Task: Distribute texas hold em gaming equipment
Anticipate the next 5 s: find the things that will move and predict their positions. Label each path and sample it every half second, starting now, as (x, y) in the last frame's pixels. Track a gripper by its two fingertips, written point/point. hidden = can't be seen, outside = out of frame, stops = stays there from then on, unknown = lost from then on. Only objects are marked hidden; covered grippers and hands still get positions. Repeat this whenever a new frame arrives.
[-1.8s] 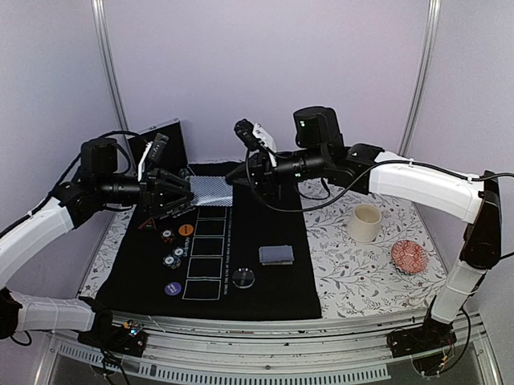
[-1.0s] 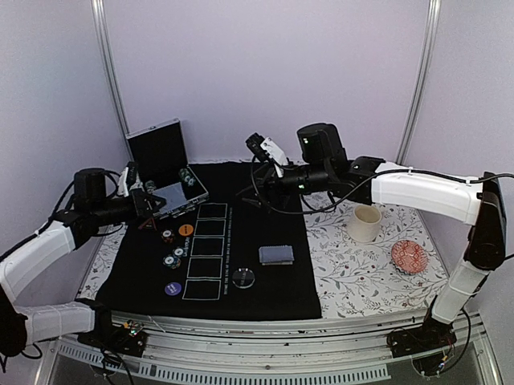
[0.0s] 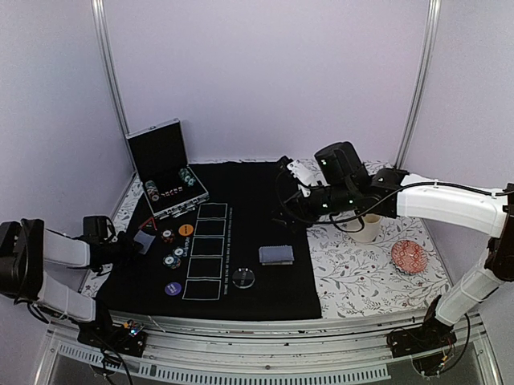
deck of blue-backed cards: (276, 255) (276, 255) (276, 255) (276, 255) (276, 255) (276, 255) (277, 255) (276, 255) (272, 248) (272, 236) (267, 238)
blue-backed playing card: (276, 253) (276, 253) (276, 253) (276, 253) (276, 253) (276, 253) (277, 254) (276, 254) (272, 246) (272, 234) (267, 236)
left gripper: (141, 245)/(141, 248) (139, 226)/(136, 245) (177, 185)/(174, 206) (212, 205)/(210, 227) (248, 226)/(245, 248) (278, 243)/(275, 266) (279, 244)/(275, 267) (278, 244)/(274, 265) (275, 236)/(270, 257) (273, 223)/(269, 246) (270, 224)/(264, 249)
right gripper: (271, 213)/(285, 225) (274, 214)/(287, 225) (292, 214)/(306, 225) (298, 220)/(310, 228) (305, 225)/(313, 232) (310, 230)/(316, 235) (310, 231)/(316, 236) (311, 229)/(316, 233) (309, 227)/(312, 231) (298, 227)/(298, 240) (298, 222)/(293, 257)

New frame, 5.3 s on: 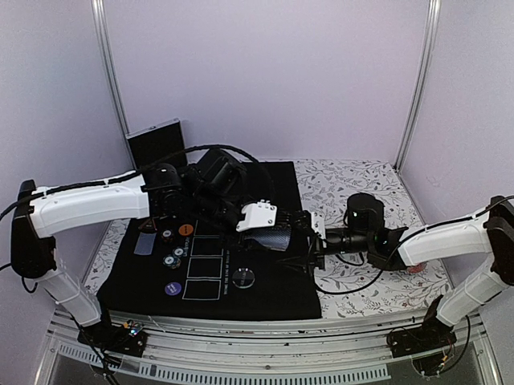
left gripper: (270, 223)/(265, 249) (270, 221)/(265, 247) (271, 219)/(265, 246) (271, 218)/(265, 245) (271, 217)/(266, 245) (271, 217)/(266, 244) (271, 216)/(267, 243) (271, 216)/(266, 244) (271, 217)/(266, 244) (271, 217)/(266, 244) (269, 211)/(266, 243)
right gripper: (285, 222)/(277, 262) (280, 219)/(274, 255) (277, 216)/(271, 250) (277, 216)/(271, 248) (276, 215)/(271, 247) (276, 215)/(271, 246) (276, 214)/(271, 245) (286, 212)/(279, 247) (285, 214)/(285, 228) (277, 221)/(277, 228) (272, 225)/(272, 230)

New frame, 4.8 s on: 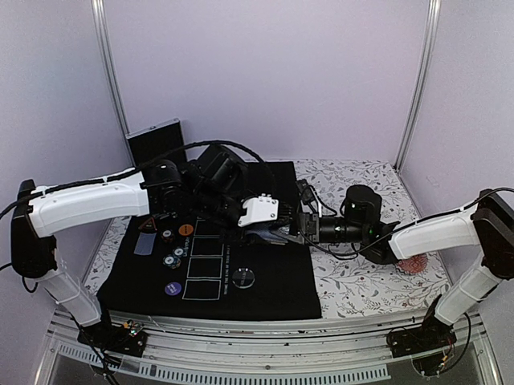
deck of blue-backed cards: (268, 230) (271, 231) (271, 236) (271, 239) (271, 242) (270, 239) (268, 235) stops
blue-backed playing card: (268, 229) (271, 231) (271, 236) (271, 239) (271, 242) (270, 239) (268, 235) stops
left gripper: (271, 217)/(266, 244) (264, 198)/(267, 241) (258, 216)/(258, 231) (257, 228)/(257, 231) (261, 236)/(260, 239) stops
right gripper: (270, 225)/(269, 231) (277, 225)/(277, 229) (276, 230)/(276, 233) (276, 232)/(276, 236) (278, 233)/(278, 238) (278, 223)/(278, 248) (276, 213)/(276, 258) (273, 218)/(273, 253) (270, 220)/(270, 251) stops

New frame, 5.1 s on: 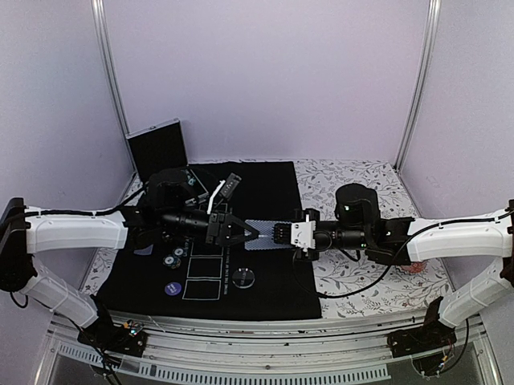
blue-backed playing card: (268, 234) (268, 234) (266, 234) (264, 238) (263, 241) (263, 242) (263, 242) (263, 243) (263, 243) (261, 245) (255, 246)
left gripper: (259, 233)/(259, 236) (261, 231)/(260, 235) (257, 231)/(256, 235) (255, 230)/(255, 234) (255, 230)/(254, 234) (249, 230)/(249, 234) (243, 231)/(242, 235) (245, 233)/(244, 237) (243, 233)/(243, 237) (243, 231)/(242, 235) (237, 230)/(237, 233)

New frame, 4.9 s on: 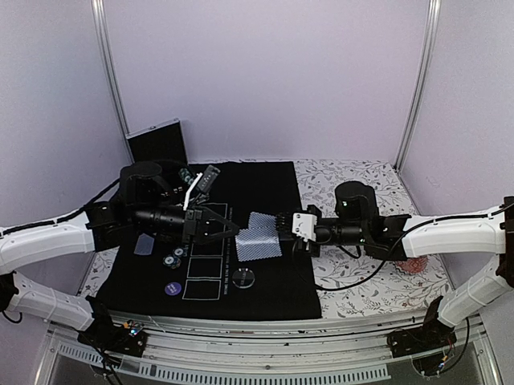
blue-backed playing card: (258, 245) (236, 253) (189, 250) (151, 249) (144, 271) (148, 276) (149, 279) stops
left gripper: (239, 229)/(239, 232) (218, 239)/(218, 242) (174, 240)/(174, 243) (140, 245)/(139, 249) (133, 264)/(131, 268) (133, 267)/(129, 273) (160, 239)/(158, 248) (189, 209)/(187, 221) (227, 211)/(227, 220) (249, 221)/(249, 227) (257, 225)/(256, 230)

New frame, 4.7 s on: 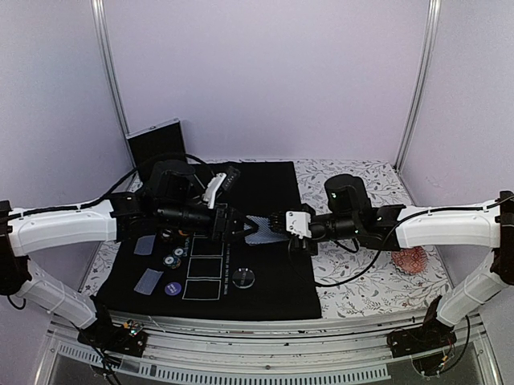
left gripper: (259, 225)/(258, 230) (256, 224)/(255, 229) (257, 225)/(256, 230) (258, 224)/(257, 229) (257, 224)/(256, 229) (243, 219)/(242, 224) (246, 228)/(246, 232) (248, 229)/(248, 232) (250, 229)/(250, 233) stops

